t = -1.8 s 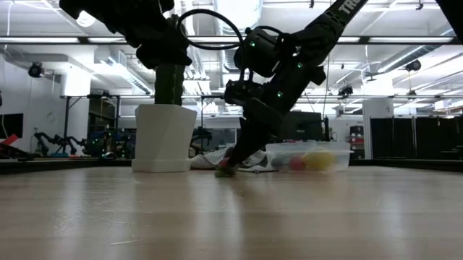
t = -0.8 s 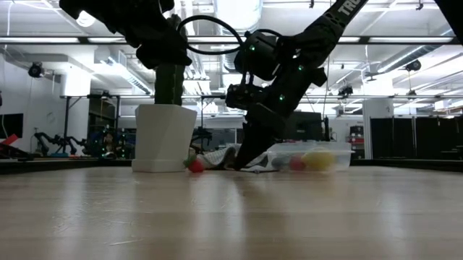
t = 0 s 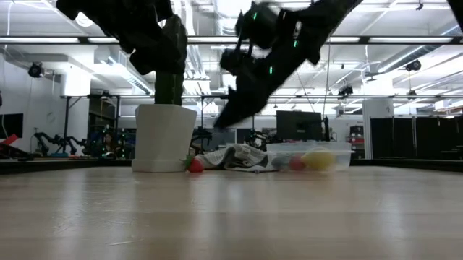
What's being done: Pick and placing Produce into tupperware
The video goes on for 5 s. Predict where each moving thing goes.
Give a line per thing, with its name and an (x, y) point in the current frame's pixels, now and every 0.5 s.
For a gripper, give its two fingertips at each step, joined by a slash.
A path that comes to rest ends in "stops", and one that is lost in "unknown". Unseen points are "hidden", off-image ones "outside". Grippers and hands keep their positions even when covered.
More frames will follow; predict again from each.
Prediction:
robot's left gripper: (182, 67)/(179, 55) (187, 63)/(185, 50) (202, 99)/(209, 101) (199, 124)/(202, 134) (198, 131)/(196, 142) (198, 137)/(195, 145) (197, 140)/(194, 147) (199, 148)/(196, 157) (198, 148)/(194, 154) (191, 146)/(186, 153) (186, 146)/(181, 154)
robot's right gripper: (215, 129)/(220, 130) (282, 2)/(276, 15) (319, 15)/(310, 28) (318, 20)/(309, 32) (317, 25)/(308, 37) (319, 32)/(310, 44) (321, 37)/(311, 48) (322, 39)/(312, 50) (322, 40)/(313, 51) (323, 42)/(313, 53) (324, 45)/(314, 55)

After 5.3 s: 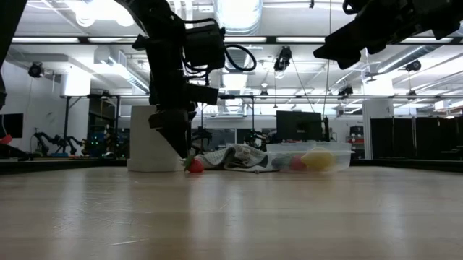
red toy strawberry: (193, 165) (193, 165) (193, 165) (193, 165) (193, 165) (193, 165) (194, 164) (195, 164) (196, 164) (200, 160) (210, 152)
robot's left gripper: (188, 146)/(184, 154) (187, 145)/(182, 153) (183, 156)/(177, 167) (184, 149)/(179, 162) (184, 154)/(179, 168) (186, 153)/(182, 167) (185, 156)/(182, 164) (183, 161)/(183, 161) (185, 159)/(185, 159) (187, 157)/(187, 157) (199, 146)/(199, 146)

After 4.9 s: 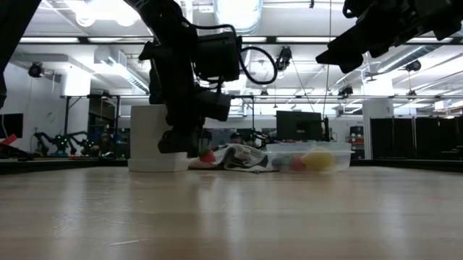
red toy strawberry: (206, 155) (227, 140) (248, 125) (282, 107) (303, 122) (313, 130) (314, 132) (315, 130) (315, 131) (331, 160) (331, 160)
robot's left gripper: (196, 150)/(196, 150) (209, 137)/(209, 137) (236, 120)/(236, 120) (266, 106)/(266, 106) (290, 118)/(290, 118) (296, 130)/(296, 130) (297, 129)/(297, 129) (298, 128)/(298, 128) (298, 127)/(298, 127) (297, 123)/(299, 128) (286, 61)/(289, 63)
robot's right gripper: (327, 51)/(317, 61) (327, 51)/(317, 61) (327, 50)/(317, 61) (328, 42)/(318, 54) (331, 38)/(320, 50) (333, 41)/(322, 52) (333, 41)/(322, 52) (333, 41)/(322, 53) (333, 41)/(322, 53) (333, 41)/(322, 53) (330, 32)/(319, 44)

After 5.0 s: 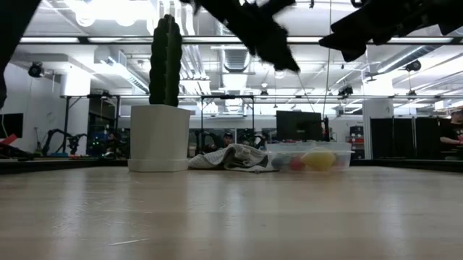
robot's left gripper: (286, 61)/(289, 63) outside outside outside (109, 13)/(103, 8) (105, 27)/(99, 22) (106, 61)/(100, 57) (105, 57)/(104, 56) (109, 57)/(109, 57) (109, 59)/(109, 59) (108, 62)/(108, 62)
robot's right gripper: (330, 32)/(319, 44) outside/(316, 13) outside/(318, 9) (349, 1)/(341, 12) (371, 18)/(359, 30) (370, 36)/(359, 48) (361, 62)/(352, 71) (363, 60)/(353, 69) (362, 60)/(357, 64) (359, 62)/(359, 62) (362, 80)/(362, 80)

